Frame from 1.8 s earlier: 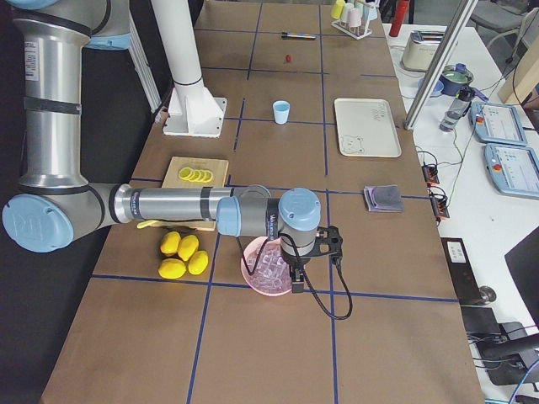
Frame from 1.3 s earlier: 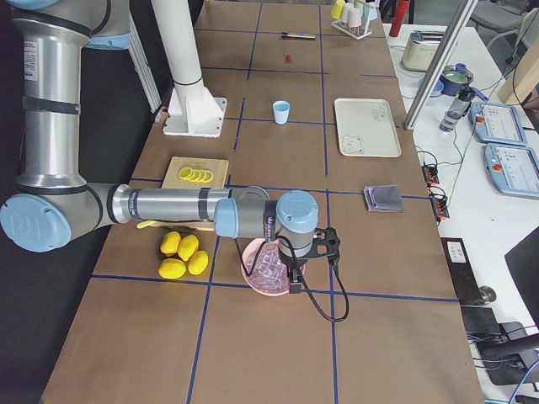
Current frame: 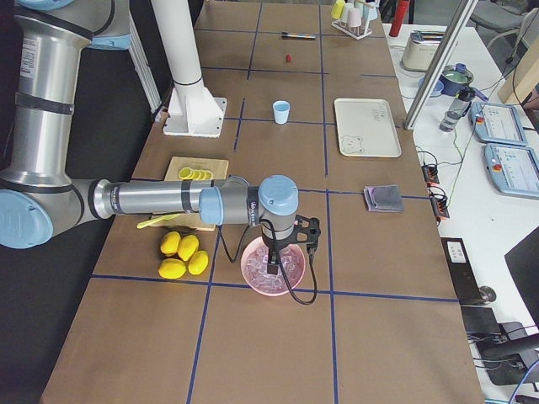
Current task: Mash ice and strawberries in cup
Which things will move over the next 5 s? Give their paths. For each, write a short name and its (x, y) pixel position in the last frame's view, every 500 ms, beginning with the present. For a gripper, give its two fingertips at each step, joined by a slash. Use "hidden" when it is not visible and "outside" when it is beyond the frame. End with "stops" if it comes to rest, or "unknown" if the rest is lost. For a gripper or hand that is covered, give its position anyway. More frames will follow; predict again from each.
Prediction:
clear ice cube: (263, 268) (263, 268) (263, 268) (263, 267) (263, 265) (264, 263) (269, 236) (277, 197) (284, 161) (283, 141) (282, 120)
robot's right gripper: (274, 236)/(267, 261) (271, 241)/(261, 262) (268, 248)/(258, 266) (267, 251)/(258, 267) (267, 255)/(262, 263) (269, 253)/(264, 263) (270, 255)/(266, 262) (280, 221)/(277, 226) (291, 152)/(288, 157) (288, 111)/(285, 115) (284, 99)/(281, 103)

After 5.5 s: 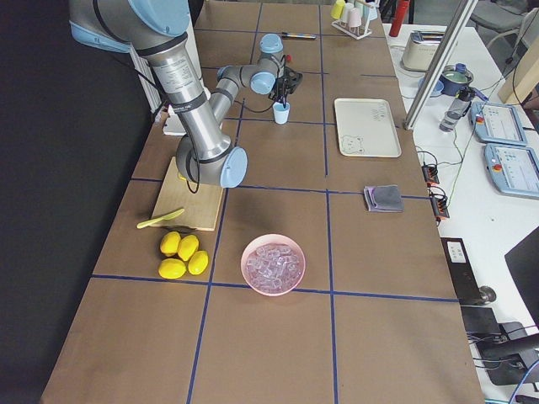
clear ice cube: (286, 271) (286, 271) (286, 271) (286, 271) (286, 271) (286, 271) (286, 271) (286, 270) (287, 266) (288, 261) (289, 249)
robot's right gripper: (283, 99)/(280, 103) (285, 96)/(278, 105) (288, 115)/(281, 125) (285, 163)/(281, 177) (281, 212)/(279, 231) (281, 229)/(278, 253) (285, 240)/(284, 265) (284, 248)/(283, 272) (284, 250)/(283, 273) (284, 258)/(284, 267) (289, 244)/(289, 250)

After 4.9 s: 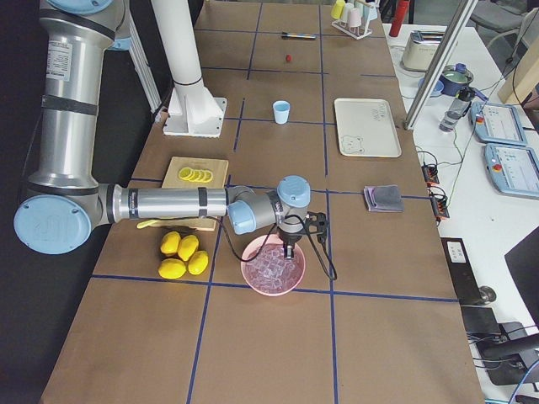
clear ice cube: (289, 258) (289, 206) (288, 155) (288, 113) hidden hidden hidden hidden hidden hidden hidden
robot's right gripper: (288, 249)/(287, 256) (299, 201)/(298, 207) (306, 143)/(303, 148) (295, 107)/(292, 112) (284, 101)/(281, 105) (284, 99)/(281, 103) (287, 96)/(280, 106) (291, 105)/(280, 121) (285, 142)/(275, 160) (282, 192)/(275, 213) (278, 229)/(269, 253)

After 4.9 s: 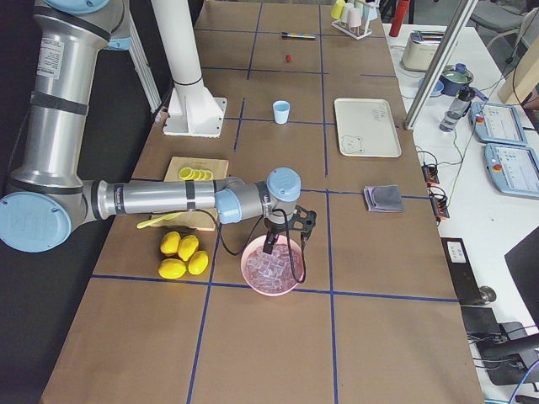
clear ice cube: (264, 279) (264, 279) (264, 279) (264, 279) (273, 251) (282, 221) (287, 202) hidden hidden (280, 101) hidden
robot's right gripper: (279, 224)/(270, 248) (277, 247)/(267, 271) (276, 257)/(266, 279) (275, 261)/(266, 280) (273, 266)/(269, 274) (283, 240)/(280, 247) (302, 168)/(298, 173) (297, 114)/(293, 118) (293, 97)/(289, 101) (290, 99)/(287, 103) (290, 101)/(284, 106)

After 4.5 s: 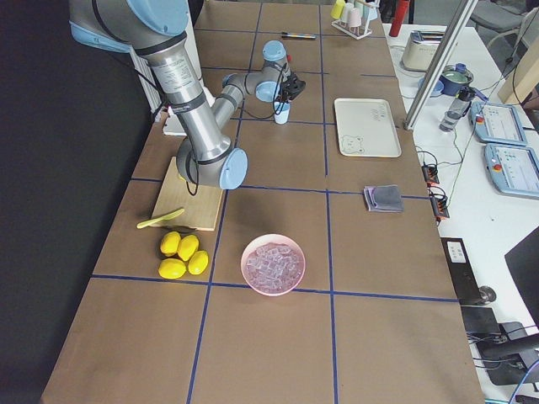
robot's left gripper: outside outside outside outside outside outside outside (296, 6)/(293, 13) (292, 30)/(287, 38) (292, 44)/(288, 51) (291, 51)/(287, 58)
robot's right gripper: (290, 99)/(287, 103) (290, 101)/(284, 106) (289, 98)/(280, 107) (290, 110)/(277, 124) (298, 150)/(286, 168) (293, 196)/(284, 220) (281, 240)/(278, 269) (280, 245)/(278, 274) (282, 243)/(281, 272) stops

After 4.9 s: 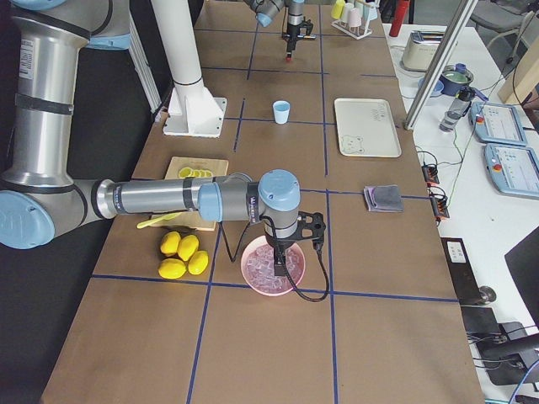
red strawberry: (288, 59) (288, 59) (288, 59) (290, 60) (291, 63) (287, 80) (283, 96) hidden hidden hidden hidden
robot's left gripper: (291, 50)/(288, 57) (290, 52)/(286, 59) (289, 53)/(285, 60) (288, 56)/(285, 61) (292, 61)/(291, 64) (288, 84)/(288, 86) (280, 97)/(280, 98) (277, 100)/(277, 101) (279, 97)/(279, 100) (284, 80)/(285, 83) (295, 54)/(293, 58)

